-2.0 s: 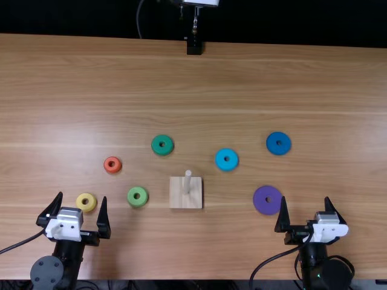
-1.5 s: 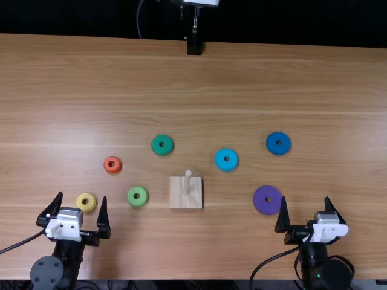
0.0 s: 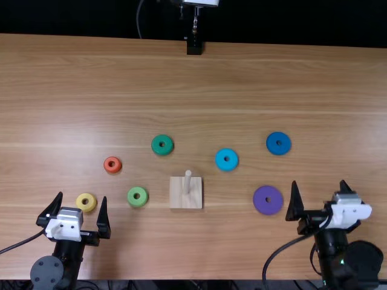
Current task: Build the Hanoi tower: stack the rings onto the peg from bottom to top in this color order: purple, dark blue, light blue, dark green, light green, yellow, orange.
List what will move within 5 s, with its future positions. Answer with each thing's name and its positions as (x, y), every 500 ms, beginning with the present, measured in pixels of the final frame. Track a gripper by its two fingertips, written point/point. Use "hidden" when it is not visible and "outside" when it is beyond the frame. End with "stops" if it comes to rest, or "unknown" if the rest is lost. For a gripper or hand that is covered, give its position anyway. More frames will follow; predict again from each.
purple ring: (268, 200) (268, 200) (268, 200) (268, 200) (268, 200) (268, 200) (268, 200) (268, 200) (268, 200) (267, 199) (246, 182)
robot's right gripper: (295, 181)/(341, 179) (282, 171)/(323, 172) (276, 182)/(314, 181) (259, 188)/(294, 184) (247, 198)/(280, 194) (253, 192)/(287, 189) (250, 195)/(285, 190) (249, 199)/(283, 196) (250, 200)/(282, 198) (253, 201)/(281, 198) (232, 187)/(262, 178)

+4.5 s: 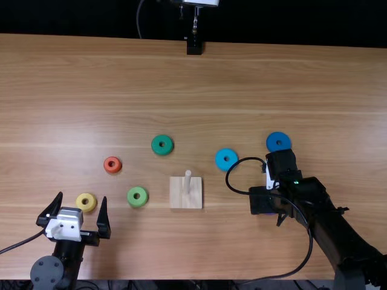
purple ring: (268, 200) (248, 183) (228, 169) (212, 168) (197, 167) (191, 167) (189, 168) (187, 169) (187, 178) (186, 187) (186, 190)
robot's right gripper: (253, 201)/(281, 198) (233, 187)/(263, 179) (212, 174)/(243, 161) (187, 174)/(217, 156) (178, 179)/(207, 159) (174, 177)/(203, 158) (173, 178)/(202, 159) (172, 180)/(200, 160) (170, 181)/(198, 162) (169, 183)/(200, 161) (162, 175)/(196, 152)

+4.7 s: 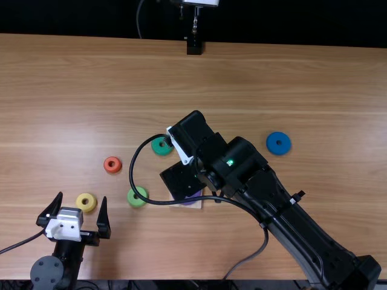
dark blue ring: (279, 143) (279, 143) (279, 143) (279, 143) (279, 143) (279, 143) (279, 143) (279, 143) (279, 143) (279, 143) (275, 153)
robot's right gripper: (168, 183)/(200, 160) (164, 157)/(199, 137) (219, 106)/(257, 99) (255, 111)/(290, 111) (255, 126)/(288, 125) (259, 130)/(292, 130) (263, 135)/(295, 136) (262, 136)/(295, 137) (262, 141)/(294, 142) (266, 141)/(290, 142) (263, 154)/(287, 153)

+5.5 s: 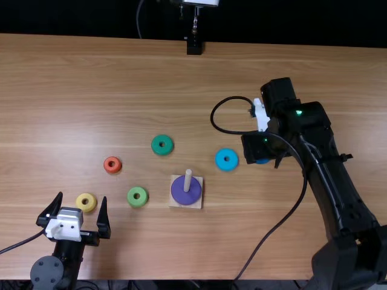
dark blue ring: (261, 151) (237, 151) (215, 157) (203, 161) (194, 164) (190, 165) stops
robot's right gripper: (245, 152)/(272, 146) (222, 158)/(248, 147) (199, 163)/(225, 147) (186, 173)/(210, 155) (178, 176)/(202, 156) (177, 176)/(202, 157) (177, 178)/(201, 158) (178, 180)/(202, 161) (177, 180)/(201, 160) stops

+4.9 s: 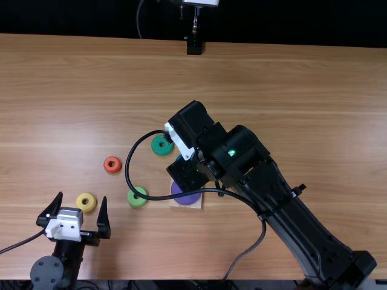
dark blue ring: (189, 166) (187, 168) (187, 172) (187, 172) (187, 172) (188, 171) (188, 173) (186, 179) (186, 184) (186, 189) (186, 189)
robot's right gripper: (175, 177)/(199, 158) (172, 180)/(196, 160) (173, 185)/(197, 165) (173, 185)/(197, 165) (174, 185)/(197, 165) (176, 183)/(199, 163) (175, 183)/(199, 164) (175, 183)/(198, 164) (176, 182)/(204, 159) (168, 148)/(202, 127) (191, 106)/(228, 101)

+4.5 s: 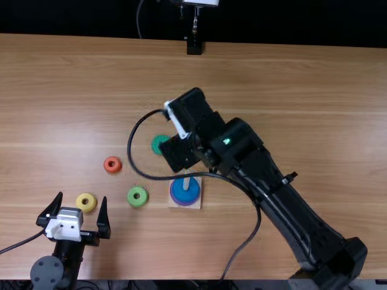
light blue ring: hidden hidden hidden (227, 159) (227, 159) (227, 159) (227, 159) (227, 159) (232, 158) (238, 151) (227, 150)
robot's right gripper: (167, 152)/(200, 130) (190, 102)/(228, 97) (205, 138)/(239, 131) (208, 152)/(241, 142) (209, 157)/(241, 148) (209, 160)/(240, 150) (211, 160)/(239, 151) (214, 159)/(235, 152) (218, 158)/(240, 151) (223, 152)/(246, 144) (209, 152)/(234, 140)

